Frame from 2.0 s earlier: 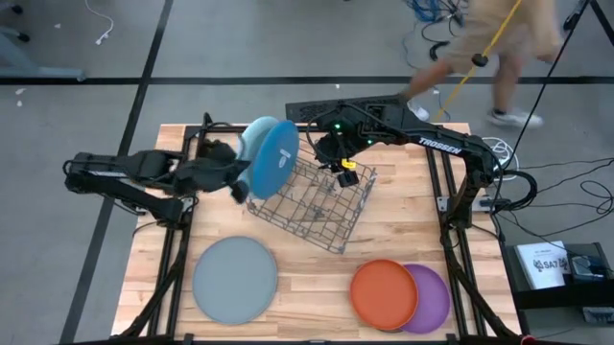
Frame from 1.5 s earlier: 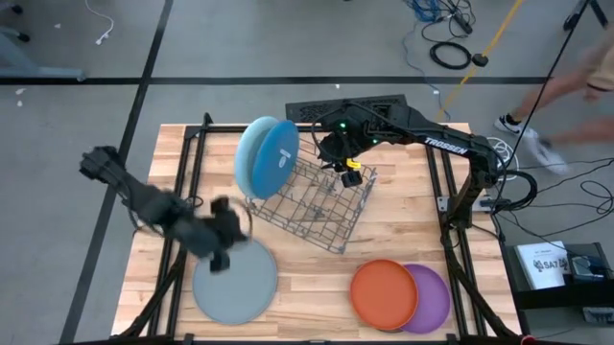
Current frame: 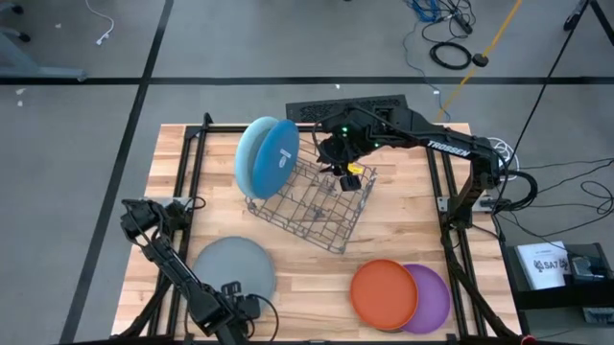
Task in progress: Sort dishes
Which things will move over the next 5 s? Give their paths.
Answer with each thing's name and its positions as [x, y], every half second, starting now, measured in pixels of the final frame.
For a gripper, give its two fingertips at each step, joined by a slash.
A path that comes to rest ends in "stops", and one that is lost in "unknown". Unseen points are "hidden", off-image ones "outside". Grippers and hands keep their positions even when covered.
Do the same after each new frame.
gray plate: [235, 280] [235, 272] [240, 264] [248, 258] [249, 255] [249, 254] [249, 252] [247, 254] [259, 267] [274, 248] [287, 207]
robot's left gripper: [243, 309]/[244, 322] [240, 310]/[241, 310] [243, 305]/[243, 305] [253, 296]/[253, 296] [257, 296]/[257, 296] [250, 285]/[252, 299] [247, 284]/[248, 292] [246, 291]/[246, 291] [242, 308]/[242, 308] [246, 255]/[246, 255] [264, 197]/[264, 197]
robot's right gripper: [320, 172]/[318, 163] [320, 171]/[318, 163] [320, 171]/[317, 163] [320, 171]/[317, 163] [320, 171]/[317, 163] [320, 171]/[318, 163] [320, 171]/[317, 163] [320, 171]/[317, 163] [322, 173]/[319, 165] [335, 162]/[333, 152] [339, 159]/[336, 149]

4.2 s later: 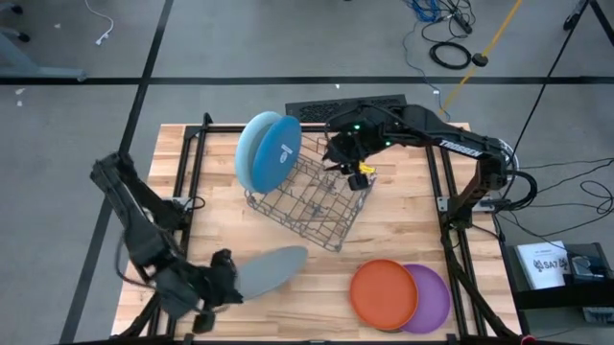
gray plate: [266, 273] [279, 232] [292, 190] [302, 157] [296, 158] [297, 161] [298, 163] stops
robot's left gripper: [243, 301]/[243, 301] [249, 221]/[249, 221] [274, 188]/[274, 188] [288, 173]/[288, 173] [288, 168]/[288, 168] [291, 168]/[291, 168] [294, 172]/[294, 172] [293, 170]/[293, 170] [288, 162]/[289, 164] [281, 160]/[280, 166] [287, 168]/[287, 174]
robot's right gripper: [326, 170]/[323, 161] [339, 159]/[337, 149] stops

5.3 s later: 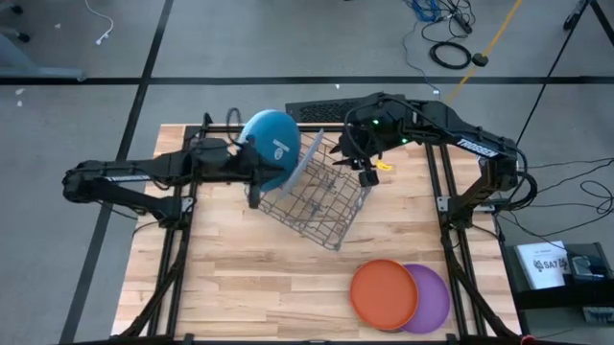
gray plate: [299, 166] [300, 166] [289, 155] [285, 151] [285, 150] [281, 153] [272, 159] [263, 165] [262, 172] [264, 178] [264, 179]
blue plate: [272, 151] [272, 151] [270, 148] [268, 147] [268, 147] [265, 149] [260, 156] [254, 163] [254, 170] [254, 177] [254, 178]
light blue plate: [263, 150] [263, 150] [263, 146] [263, 146] [263, 146] [260, 149] [254, 156] [248, 163] [247, 170] [247, 177] [248, 178]
robot's left gripper: [287, 170]/[287, 173] [305, 168]/[305, 168] [285, 145]/[285, 145] [260, 135]/[260, 135] [263, 180]/[263, 180] [259, 196]/[257, 206] [261, 198]/[259, 206] [263, 217]/[263, 218] [278, 227]/[277, 230] [283, 225]/[281, 236] [282, 191]/[284, 202]
robot's right gripper: [333, 164]/[330, 154] [331, 164]/[328, 155] [331, 164]/[329, 155] [334, 166]/[332, 157] [335, 167]/[332, 157] [335, 167]/[333, 158] [335, 168]/[332, 159] [333, 170]/[331, 161] [333, 171]/[331, 162] [336, 172]/[334, 163] [372, 193]/[371, 184]

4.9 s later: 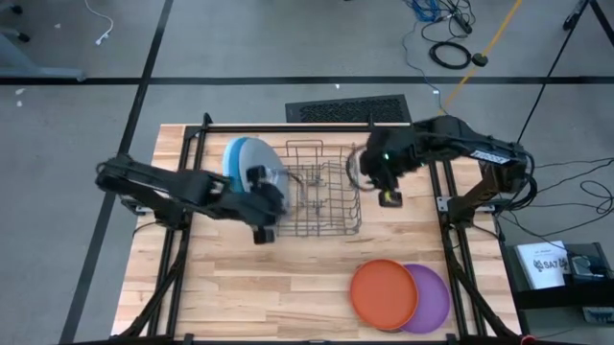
orange plate: [384, 294] [384, 294] [384, 294] [384, 294] [384, 294] [379, 291] [370, 284] [347, 255] [309, 193] [315, 147] [312, 150]
purple plate: [417, 299] [417, 299] [417, 299] [417, 299] [417, 299] [415, 300] [408, 301] [390, 300] stops
robot's left gripper: [285, 198]/[286, 210] [268, 201]/[270, 212] [272, 217]/[274, 227] [273, 225]/[275, 235] [274, 227]/[275, 237] [274, 227]/[275, 237] [274, 227]/[275, 237] [273, 227]/[274, 237] [273, 228]/[274, 238] [272, 232]/[273, 242] [274, 227]/[275, 237]
robot's right gripper: [366, 184]/[365, 175] [386, 239]/[386, 230] [381, 268]/[383, 251] [381, 265]/[381, 251] [379, 266]/[379, 253] [377, 261]/[377, 261] [371, 252]/[371, 252] [354, 225]/[354, 225] [326, 164]/[326, 164] [342, 131]/[342, 131] [340, 139]/[340, 139]

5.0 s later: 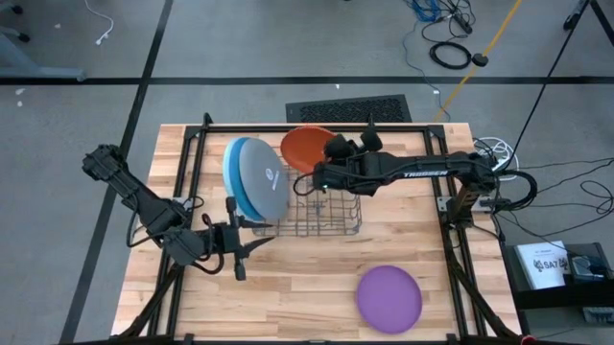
orange plate: [312, 150] [312, 163] [312, 172] [312, 175] [311, 178] [308, 175] [305, 172] [301, 169] [301, 185] stops
robot's left gripper: [274, 227]/[275, 237] [281, 205]/[284, 215] [288, 165]/[295, 182] [296, 159]/[302, 172] [295, 164]/[300, 176] [294, 156]/[297, 165] [297, 153]/[297, 154] [295, 156]/[295, 157] [300, 173]/[300, 174] stops
robot's right gripper: [340, 139]/[340, 139] [339, 147]/[339, 147] [339, 160]/[339, 160] [339, 162]/[339, 162] [338, 164]/[338, 164] [331, 168]/[331, 168] [330, 173]/[330, 172] [323, 194]/[332, 182] [332, 183]/[341, 171] [330, 170]/[330, 170] [306, 175]/[306, 175]

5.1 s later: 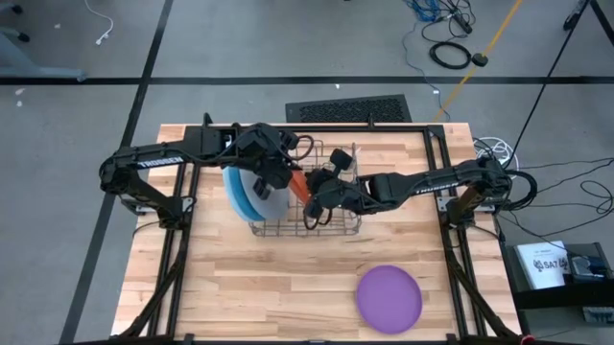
orange plate: [299, 186] [299, 189] [288, 192] [286, 192] [290, 195] [296, 191] [298, 182] [295, 184] [294, 185] stops
robot's left gripper: [301, 168]/[301, 169] [305, 171]/[304, 173] [303, 169]/[300, 174] [303, 160]/[299, 169] [298, 163]/[298, 163] [300, 153]/[300, 153] [296, 148]/[296, 148] [294, 150]/[294, 151] [295, 150]/[294, 153] [293, 152]/[290, 158] [286, 143]/[281, 152]
robot's right gripper: [305, 176]/[305, 176] [303, 182]/[303, 182] [299, 186]/[299, 186] [296, 188]/[296, 188] [298, 185]/[298, 185] [303, 187]/[303, 187] [304, 193]/[304, 193] [304, 193]/[304, 193] [310, 185]/[310, 185] stops

